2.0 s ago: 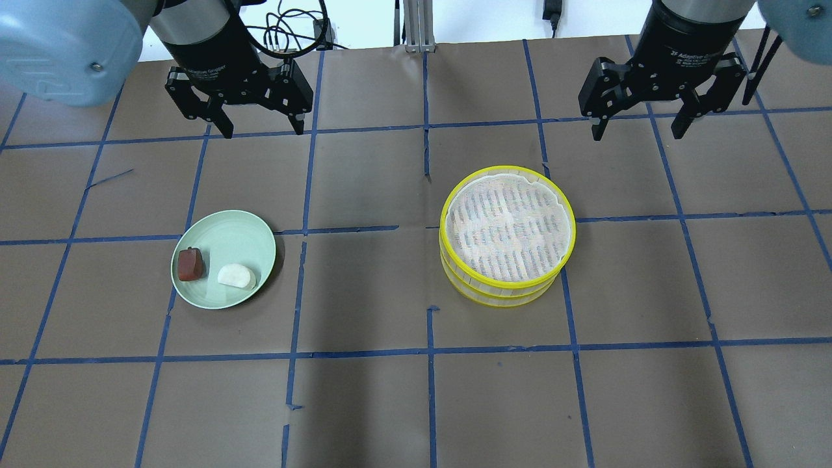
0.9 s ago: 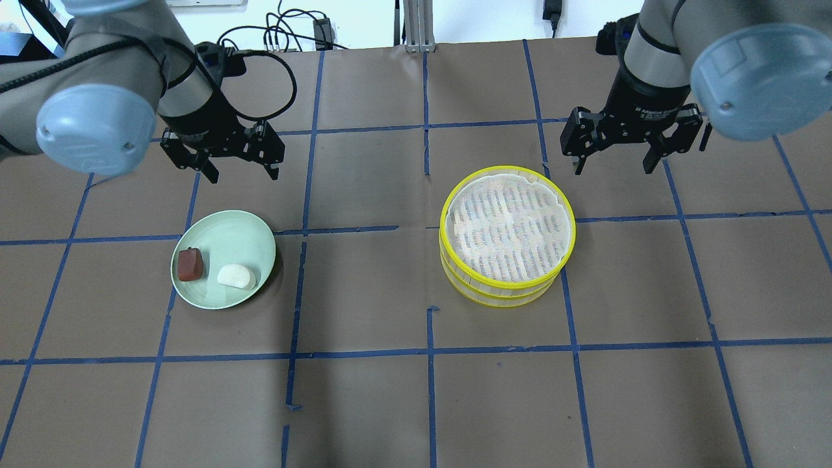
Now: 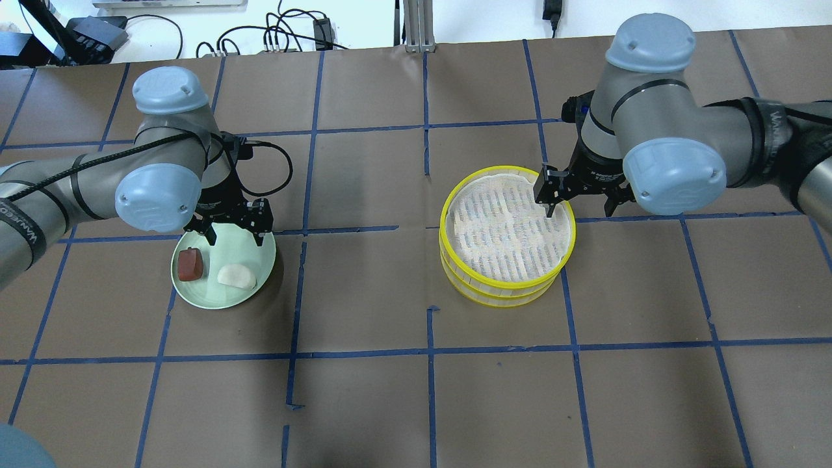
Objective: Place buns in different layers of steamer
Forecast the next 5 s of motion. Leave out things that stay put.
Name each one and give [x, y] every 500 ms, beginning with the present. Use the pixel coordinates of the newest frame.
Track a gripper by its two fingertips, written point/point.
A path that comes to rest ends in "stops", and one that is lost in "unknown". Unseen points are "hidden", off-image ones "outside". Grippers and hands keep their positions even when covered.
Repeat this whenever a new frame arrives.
white bun: [235, 276] [235, 276] [235, 276] [233, 272] [231, 268] [241, 253] [321, 221] [427, 213] [460, 212] [480, 225] [490, 233]
yellow-rimmed steamer tier: [507, 230] [507, 230] [507, 230] [509, 226] [511, 221] [530, 210] [587, 209] [629, 228] [641, 231] [640, 226] [613, 221]
robot's left gripper: [215, 242]/[259, 242] [210, 275]/[251, 273] [211, 282]/[251, 280] [218, 283]/[246, 281] [227, 275]/[232, 275] [233, 252]/[238, 252] [317, 220]/[322, 220] [427, 213]/[432, 211] [460, 215]/[469, 211] [442, 219]/[484, 200] [390, 204]/[437, 187]
robot's right gripper: [551, 211]/[605, 211] [547, 222]/[597, 222] [555, 229]/[586, 229] [570, 227]/[575, 227] [572, 220]/[577, 220] [594, 204]/[599, 204] [654, 201]/[660, 201] [697, 215]/[703, 215] [710, 218]/[716, 217] [711, 214]/[717, 214] [688, 208]/[694, 208]

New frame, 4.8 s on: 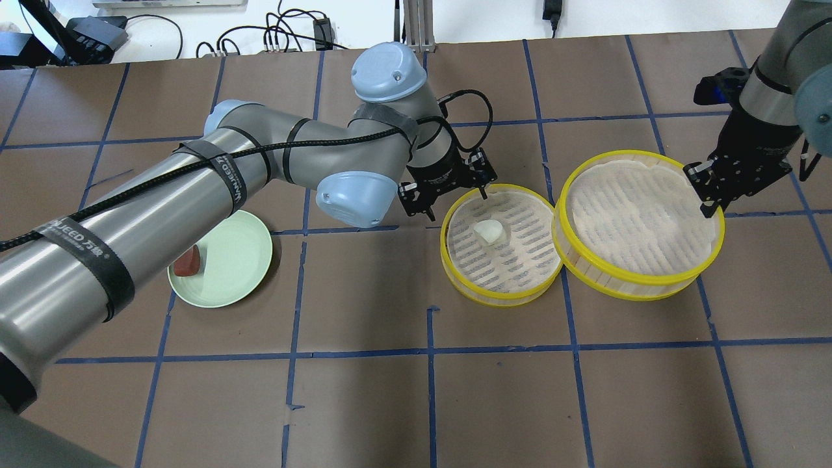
reddish-brown bun: [187, 260] [187, 260] [187, 260] [187, 260] [187, 260] [187, 261] [187, 256] [186, 250] [186, 244] [204, 216] [320, 212]
yellow-rimmed steamer tier: [638, 224] [586, 217] [533, 211] [512, 221] [505, 226] stops
robot's left gripper: [432, 215]/[478, 195] [330, 199]/[377, 186] [220, 216]/[266, 215] [188, 238]/[231, 236] [176, 254]/[217, 255] [181, 260]/[218, 261] [190, 260]/[200, 260] [189, 254]/[191, 254] [185, 243]/[187, 243] [199, 211]/[201, 211] [312, 194]/[314, 193]
robot's right gripper: [706, 213]/[712, 212] [652, 198]/[658, 197] [589, 198]/[594, 198] [575, 220]/[580, 220] [566, 225]/[571, 225] [567, 225]/[572, 226] [568, 224]/[573, 224] [573, 223]/[578, 223] [571, 229]/[576, 229] [568, 228]/[575, 228] [556, 215]/[597, 216]

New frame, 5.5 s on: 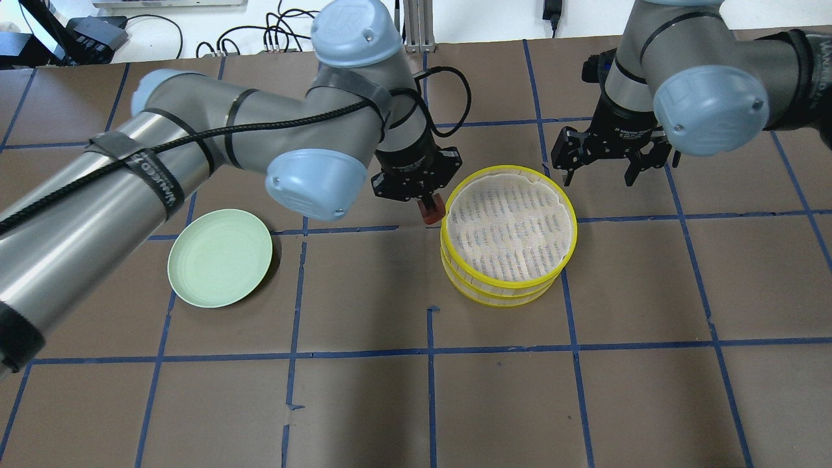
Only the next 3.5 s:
reddish-brown bun: [432, 208] [481, 212] [465, 232] stops
robot's left gripper: [428, 201]/[429, 201] [476, 212]/[485, 207] [456, 209]/[498, 188] [402, 178]/[452, 158] [277, 154]/[336, 147] [208, 164]/[268, 164] [203, 167]/[263, 167] [212, 165]/[273, 162]
robot's right gripper: [569, 181]/[626, 181] [602, 157]/[666, 159] [615, 143]/[684, 145] stops

